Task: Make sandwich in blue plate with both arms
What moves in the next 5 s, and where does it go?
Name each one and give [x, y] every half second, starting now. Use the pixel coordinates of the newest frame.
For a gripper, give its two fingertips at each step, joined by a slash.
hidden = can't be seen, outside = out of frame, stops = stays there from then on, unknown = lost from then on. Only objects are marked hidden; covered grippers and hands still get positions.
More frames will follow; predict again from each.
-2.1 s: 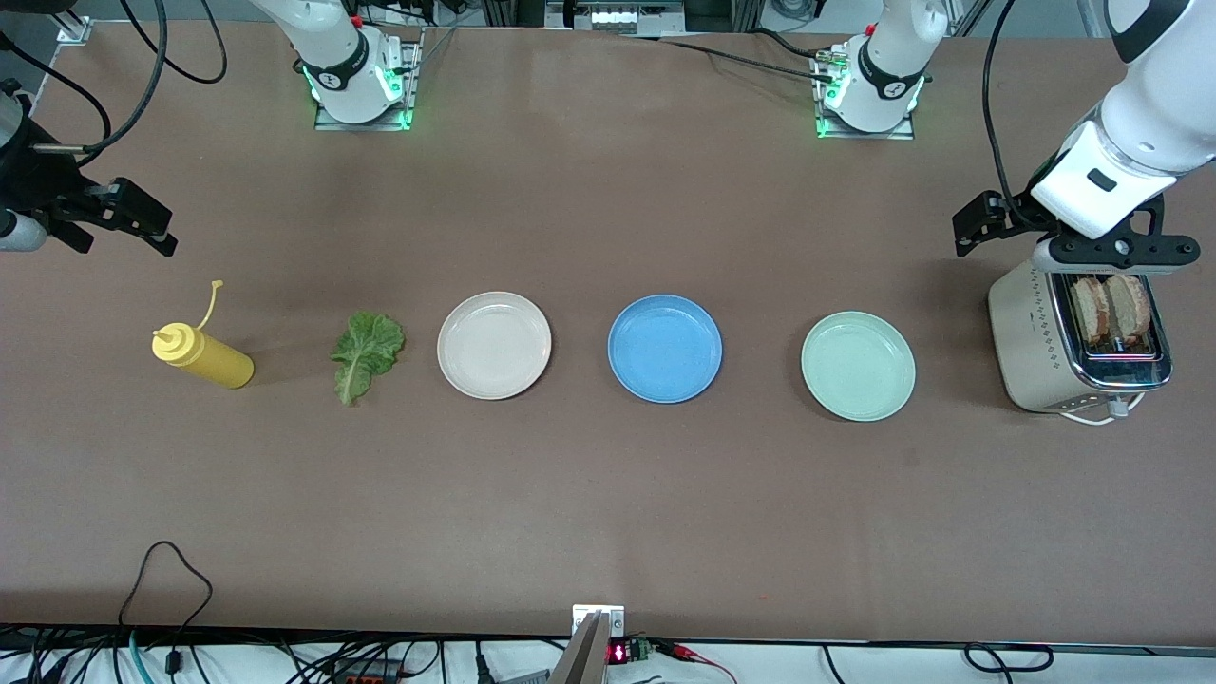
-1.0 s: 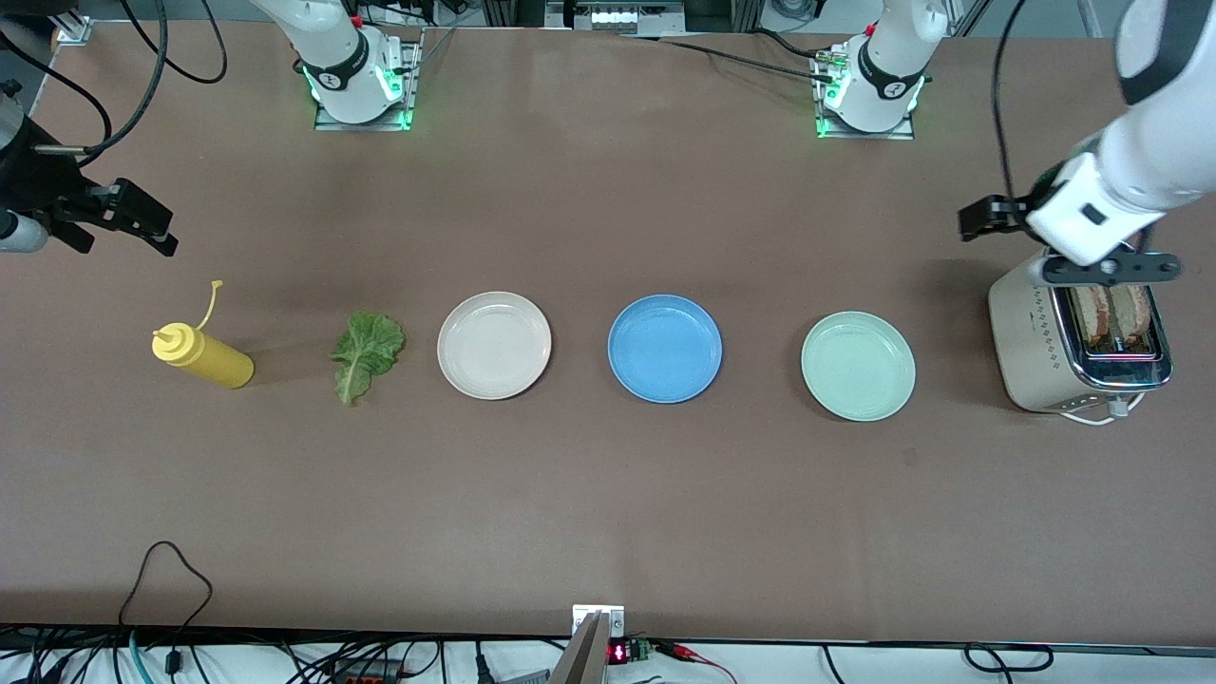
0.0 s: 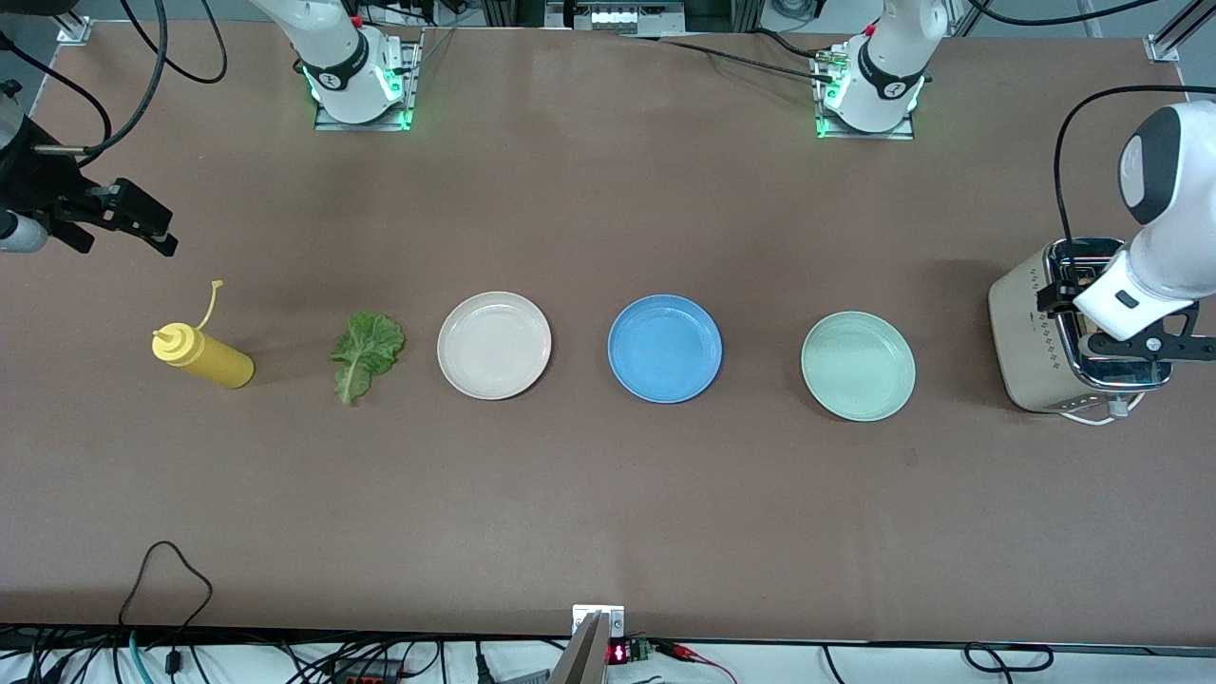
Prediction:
bread slice: [1091, 310] [1091, 310] [1105, 297] [1122, 283] [1114, 269] [979, 274] [844, 280] [716, 288] [688, 311] [676, 320] [665, 327]
robot's left gripper: [1052, 313]/[1125, 315] [1060, 317]/[1120, 321] [1079, 309]/[1098, 310] [1115, 286]/[1120, 286] [1149, 252]/[1155, 253] [993, 263]/[997, 265] [821, 246]/[825, 248] [732, 286]/[734, 287] [701, 312]/[704, 313] [700, 314]/[702, 316] [665, 329]/[667, 330]
robot's right gripper: [91, 246]/[169, 250] [91, 246]/[169, 250] [91, 246]/[169, 250] [92, 246]/[170, 250] [146, 263]/[218, 264] [233, 326]/[294, 326] [294, 361]/[347, 364] [319, 371]/[368, 374] [334, 374]/[358, 376] [345, 377]/[347, 377] [336, 371]/[338, 371]

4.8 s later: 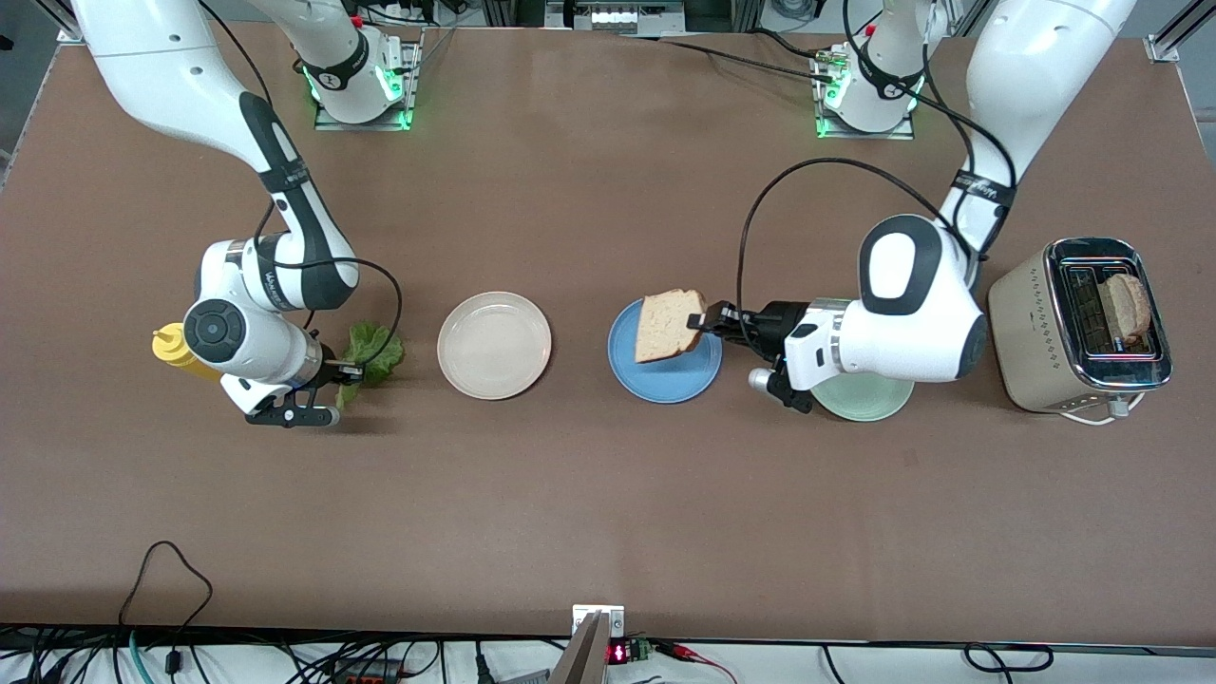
bread slice: [669, 325] [661, 328] [660, 334] [661, 341] [667, 345] stops
green lettuce leaf: [369, 357] [351, 334] [337, 311] [376, 306] [443, 309] [524, 315] [613, 323] [658, 335] stops
robot's left gripper: [688, 322]/[690, 324] [658, 328]/[659, 329] [679, 331]/[681, 333] [679, 335]/[682, 338] [682, 329]/[700, 349] [709, 322]/[743, 348] [767, 313]/[813, 340] [798, 315]/[848, 341] stops
robot's right gripper: [341, 380]/[343, 381] [327, 362]/[329, 361] [333, 342]/[335, 341] [378, 335]/[380, 334] [445, 325]/[447, 323] [518, 340]/[519, 338] [616, 337]/[617, 335] [670, 344]/[671, 342] [663, 355]/[671, 341] [629, 381]/[660, 337] [471, 393]/[517, 346]

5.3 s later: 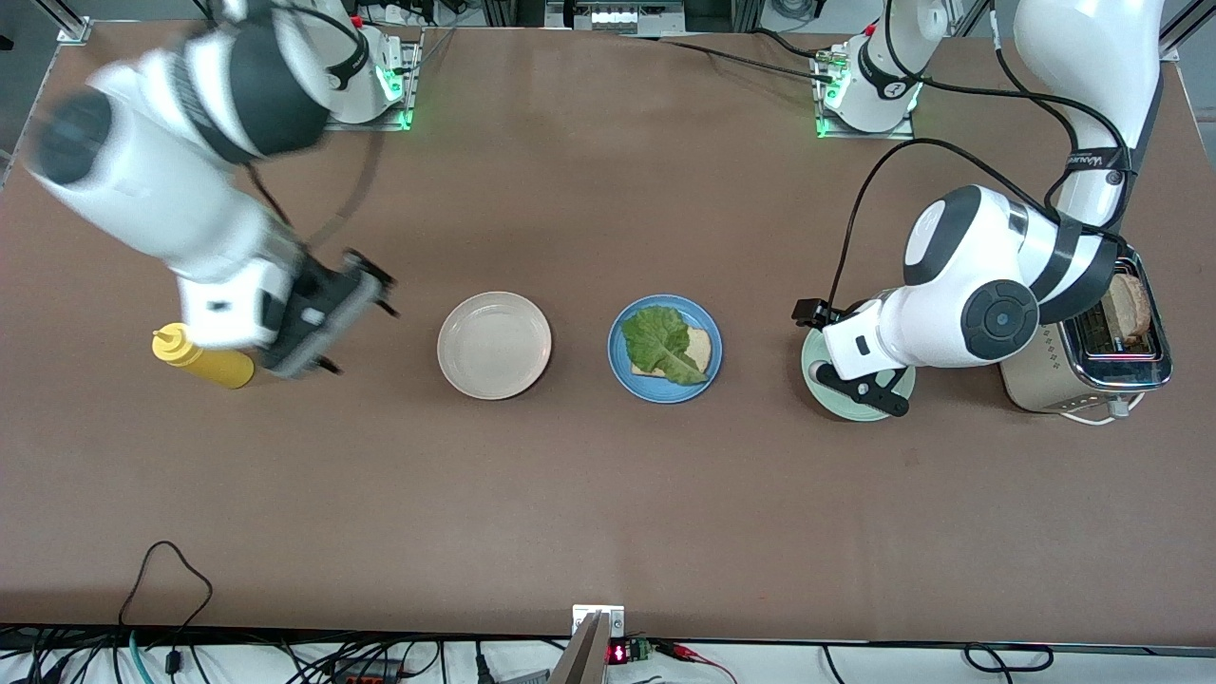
yellow mustard bottle: [205, 355] [205, 355] [205, 355] [205, 355] [205, 355] [205, 359] [204, 363] [207, 367] [253, 374] [365, 376] [460, 359]
robot's left gripper: [801, 320]/[853, 344] [810, 322]/[865, 346] [806, 320]/[861, 341] [808, 333]/[864, 354] [833, 351]/[890, 369] [842, 362]/[900, 378] [841, 362]/[900, 378] [842, 362]/[900, 378] [842, 363]/[900, 378] [836, 372]/[893, 388] [838, 376]/[895, 391]
robot's right gripper: [329, 365]/[382, 313] [166, 307]/[206, 241] [116, 323]/[142, 262] [134, 364]/[156, 311] [170, 383]/[191, 333] [205, 388]/[224, 340] [224, 380]/[234, 350] [234, 381]/[237, 355] [284, 389]/[283, 360] [378, 394]/[380, 366] [470, 376]/[474, 348]

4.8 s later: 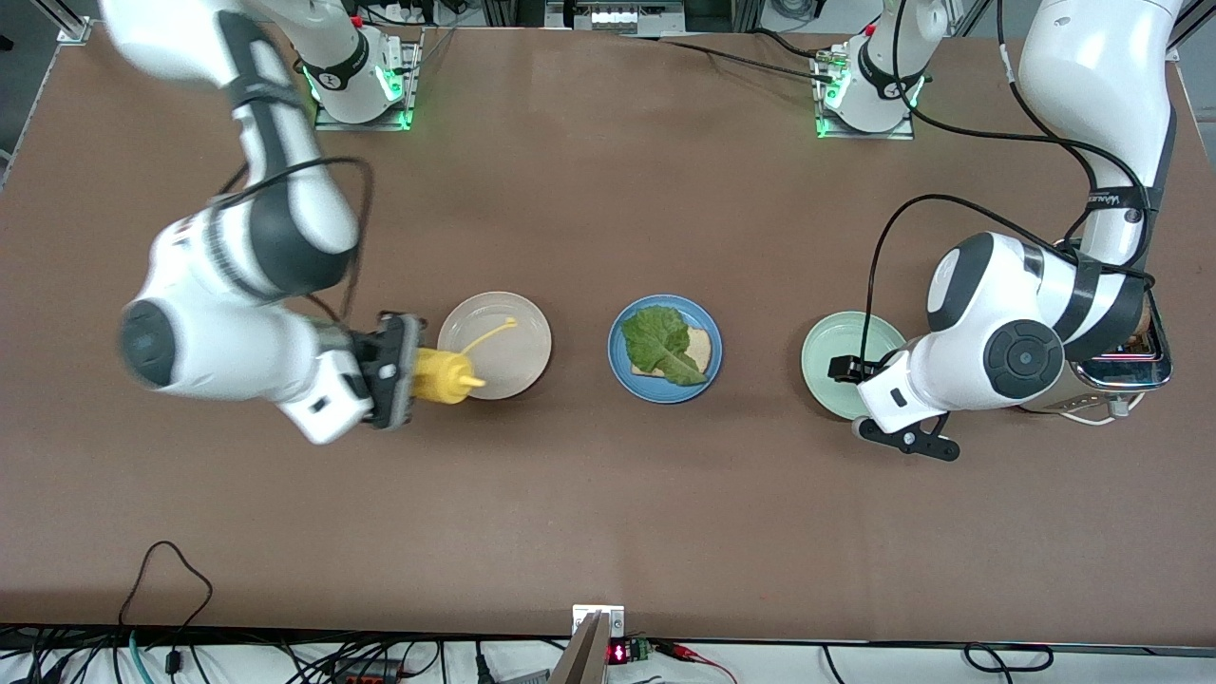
yellow mustard bottle: [426, 374] [495, 342] [546, 323] [527, 324] [507, 324] [487, 325] [407, 342] [335, 349] [301, 339] stops
robot's left gripper: [838, 376]/[895, 390] [838, 377]/[895, 391] [839, 377]/[895, 392] [838, 377]/[895, 392] [838, 377]/[895, 392] [838, 377]/[895, 392] [838, 377]/[895, 392] [839, 377]/[896, 392] [839, 378]/[896, 391] [853, 384]/[911, 393] [952, 401]/[1015, 401]
robot's right gripper: [428, 387]/[433, 359] [498, 362]/[502, 336] [543, 347]/[543, 324] [564, 343]/[561, 321] [558, 347]/[555, 325] [494, 352]/[496, 326] [396, 368]/[401, 339] [350, 365]/[351, 337] [332, 354]/[330, 329] [323, 350]/[321, 328] [335, 343]/[334, 322]

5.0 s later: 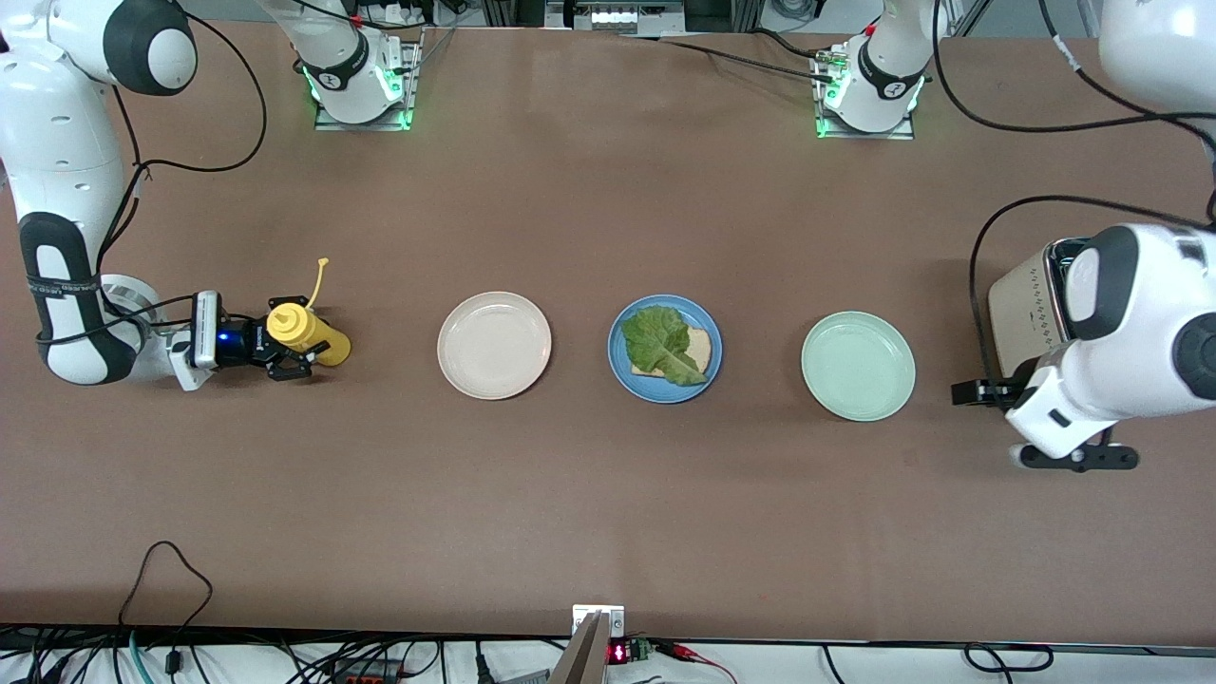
bread slice: hidden [1127, 308] [1127, 308] [1127, 308] [1127, 308] [1128, 308] [1133, 308] [1137, 308] [1123, 301] [980, 289] [788, 268]
robot's left gripper: [957, 399]/[1022, 399] [1060, 344]/[1131, 334] [1078, 311]/[1150, 304] [1101, 305]/[1171, 302] [1103, 308]/[1158, 306] [1102, 308]/[1144, 308] [1130, 312]/[1149, 312] [1153, 310]/[1161, 311] [1175, 285]/[1185, 286] [1020, 286]/[1028, 288] [799, 258]/[806, 261]
robot's right gripper: [334, 343]/[334, 322] [323, 351]/[323, 310] [262, 347]/[263, 297] [166, 343]/[170, 285] [103, 319]/[128, 256] [108, 272]/[169, 225] [111, 242]/[187, 219] [119, 211]/[194, 204] [94, 200]/[174, 195] [94, 198]/[174, 192] [82, 207]/[166, 200]

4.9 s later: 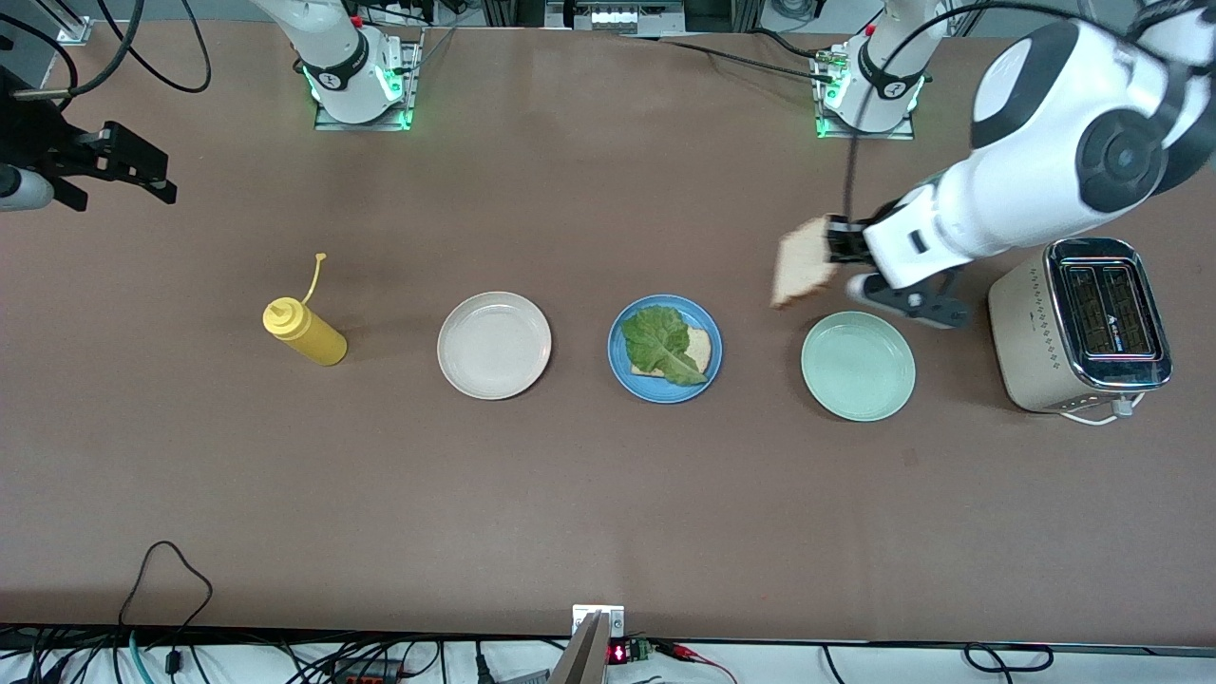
bread slice: [804, 262] [727, 291] [667, 316] [662, 322] [675, 341] [680, 351] stops
robot's left gripper: [835, 258]/[842, 260] [725, 293]/[728, 295] [697, 324]/[699, 326] [687, 327]/[688, 329] [703, 348]/[705, 351] [721, 358]/[733, 378] [756, 363]/[776, 398] [822, 350]/[849, 389] [904, 329]/[948, 365] [985, 293]/[1056, 319] [982, 271]/[1059, 277]
robot's right gripper: [89, 203]/[171, 197] [60, 230]/[147, 226] [65, 235]/[152, 230] [74, 236]/[158, 231] stops

